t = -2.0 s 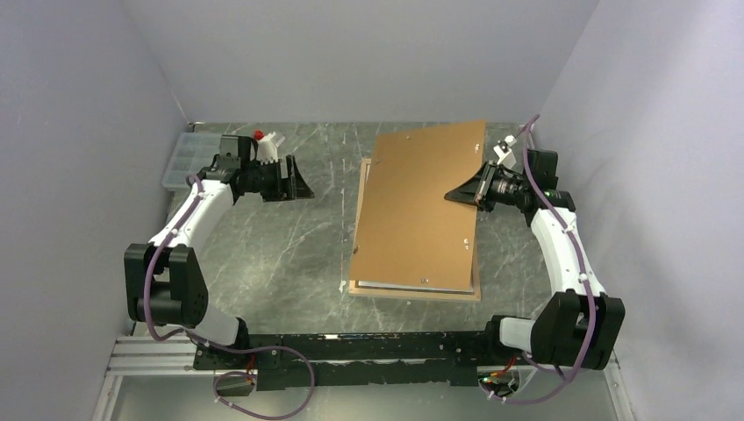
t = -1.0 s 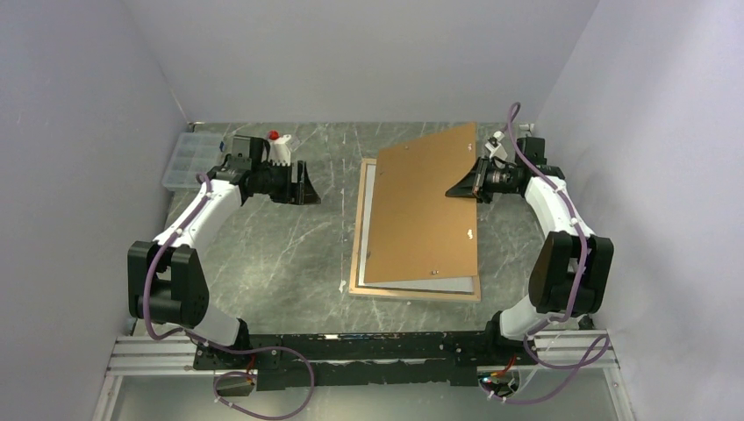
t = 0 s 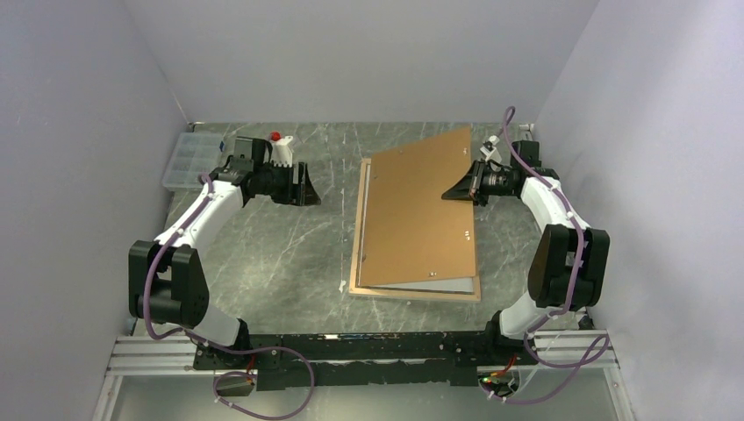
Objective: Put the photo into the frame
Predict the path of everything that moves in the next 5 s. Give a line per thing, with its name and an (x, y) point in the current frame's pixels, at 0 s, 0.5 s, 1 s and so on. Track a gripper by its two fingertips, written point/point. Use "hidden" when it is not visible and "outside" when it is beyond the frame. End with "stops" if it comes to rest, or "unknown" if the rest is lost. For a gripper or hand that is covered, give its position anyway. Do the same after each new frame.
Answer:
brown backing board: (417, 210) (416, 214) (413, 216) (409, 218) (394, 223) (377, 227) (377, 229) stops
wooden picture frame: (415, 228) (415, 228) (414, 228) (409, 230) (393, 232) (377, 234) stops
white photo sheet: (416, 228) (416, 228) (415, 228) (410, 230) (394, 232) (378, 234) (378, 234) hidden hidden hidden hidden
robot's left gripper: (303, 199)/(320, 201) (304, 199)/(320, 201) (303, 199)/(320, 202) (301, 198)/(320, 202) (297, 202)/(320, 205) (275, 203)/(298, 202) (274, 202)/(296, 201) (272, 199)/(296, 200) (264, 183)/(289, 186) (288, 214)/(302, 213) (307, 235)/(314, 234)
robot's right gripper: (444, 196)/(444, 196) (440, 200)/(440, 200) (437, 201)/(437, 201) (431, 205)/(432, 206) (412, 211)/(417, 214) (393, 215)/(411, 224) (396, 211)/(425, 219) (405, 214)/(435, 219) (421, 179)/(452, 190) (357, 242)/(379, 246) (321, 266)/(343, 266)

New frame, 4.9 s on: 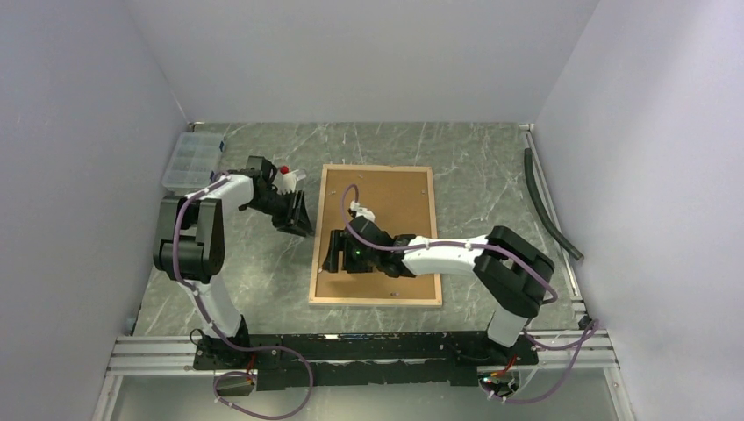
robot's left gripper: (306, 234)/(314, 233) (310, 237)/(314, 236) (310, 239)/(313, 238) (310, 241)/(313, 240) (311, 242)/(314, 242) (312, 242)/(314, 242) (304, 219)/(309, 218) (313, 232)/(317, 231) stops
robot's right gripper: (323, 266)/(345, 266) (310, 271)/(329, 269) (304, 272)/(322, 271) (304, 272)/(321, 272) (303, 271)/(319, 271) (302, 272)/(320, 270) (311, 240)/(332, 238) (306, 278)/(326, 272) (301, 276)/(320, 271) stops

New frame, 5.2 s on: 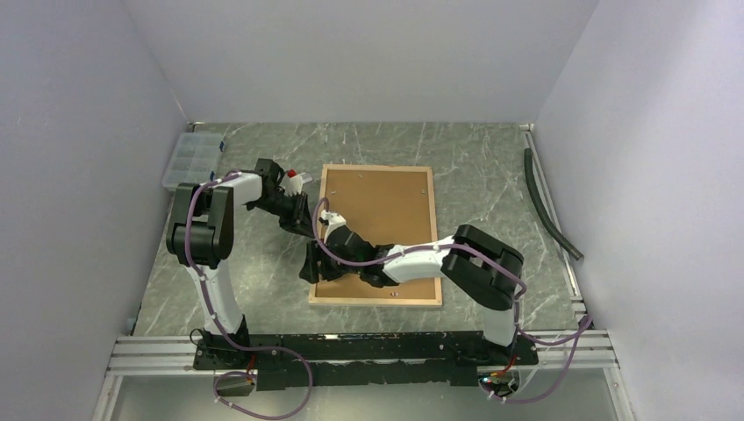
robot's left gripper: (315, 236)/(317, 235) (309, 214)/(315, 212) stops
robot's right gripper: (301, 273)/(318, 268) (328, 210)/(348, 210) (329, 197)/(348, 199) (321, 193)/(338, 196) (319, 190)/(334, 193) (318, 189)/(333, 192) (319, 190)/(333, 192) (317, 190)/(330, 192) (317, 191)/(329, 192) (314, 194)/(325, 194) (319, 191)/(333, 191)

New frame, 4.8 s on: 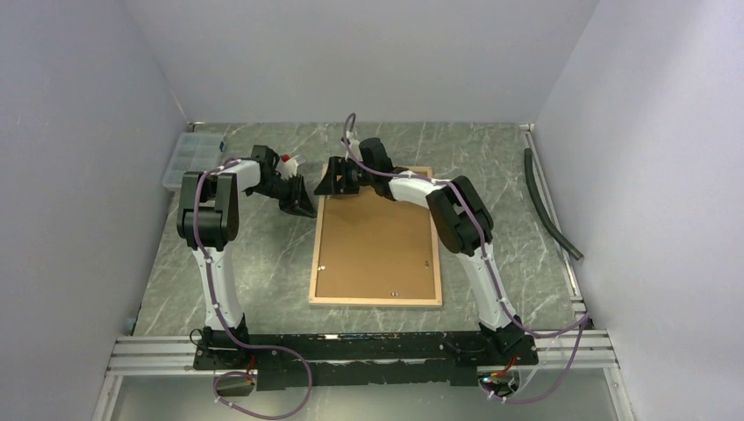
robot's left gripper: (315, 215)/(317, 214) (313, 211)/(318, 208) (317, 211)/(319, 210) (317, 211)/(319, 210) (318, 211)/(319, 210) (318, 211)/(319, 210) (317, 211)/(319, 210) (313, 212)/(315, 210) (296, 223)/(302, 223) (302, 246)/(306, 249) (306, 253)/(309, 256)
robot's right gripper: (316, 192)/(330, 192) (322, 198)/(336, 199) (319, 195)/(332, 197) (317, 194)/(330, 197) (317, 195)/(329, 198) (315, 194)/(328, 197) (313, 193)/(326, 197) (313, 193)/(327, 197) (385, 152)/(409, 164) (417, 185)/(442, 200) (380, 163)/(404, 175)

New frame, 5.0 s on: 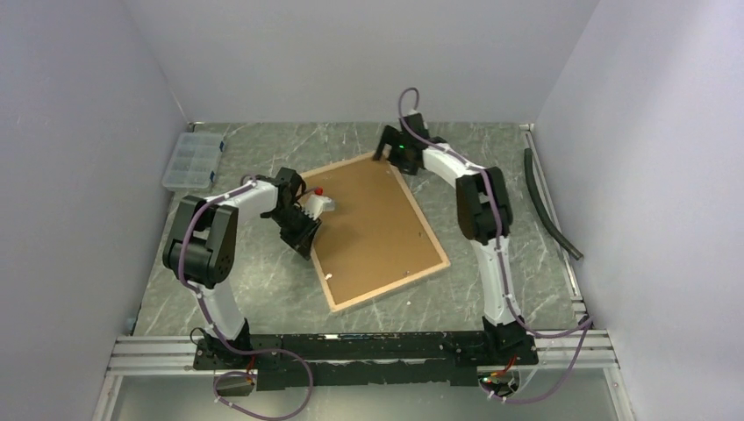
robot's left gripper: (306, 255)/(309, 258) (314, 266)/(328, 276) (264, 186)/(281, 191) (264, 198)/(272, 197) (269, 219)/(273, 219) (275, 247)/(278, 248) (281, 249)/(285, 250) (273, 226)/(282, 224) (286, 231)/(289, 230) stops
robot's right gripper: (372, 160)/(397, 171) (342, 164)/(365, 171) (389, 171)/(416, 184) (403, 257)/(428, 276) (402, 241)/(424, 262) (415, 225)/(439, 243) (421, 203)/(447, 220) (326, 219)/(354, 224) (297, 226)/(319, 233) (287, 230)/(307, 238) (283, 231)/(303, 238)

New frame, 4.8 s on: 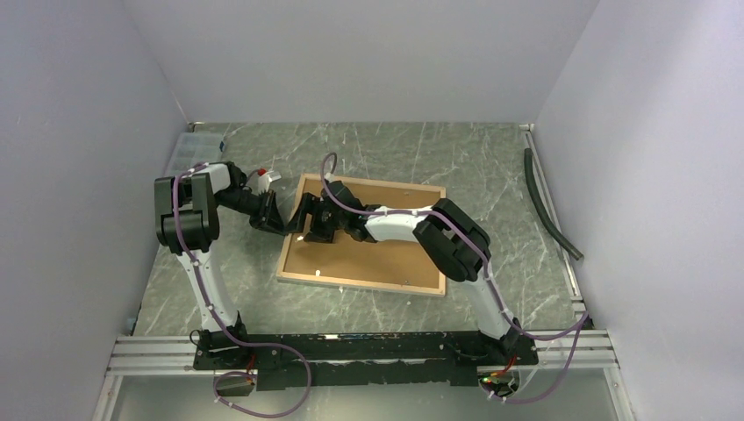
robot's left gripper: (288, 233)/(288, 233) (288, 233)/(288, 233) (288, 233)/(288, 233) (288, 233)/(288, 233) (288, 233)/(288, 233) (288, 233)/(288, 233) (283, 231)/(284, 231) (286, 240)/(288, 239) (287, 247)/(288, 247) (290, 258)/(291, 258) (298, 276)/(304, 283)
robot's right gripper: (285, 231)/(304, 239) (282, 231)/(301, 238) (280, 229)/(299, 236) (278, 229)/(296, 236) (277, 229)/(294, 236) (275, 229)/(293, 236) (301, 206)/(322, 214) (361, 198)/(387, 209) (443, 201)/(467, 221) (418, 181)/(439, 200) (410, 170)/(431, 187)

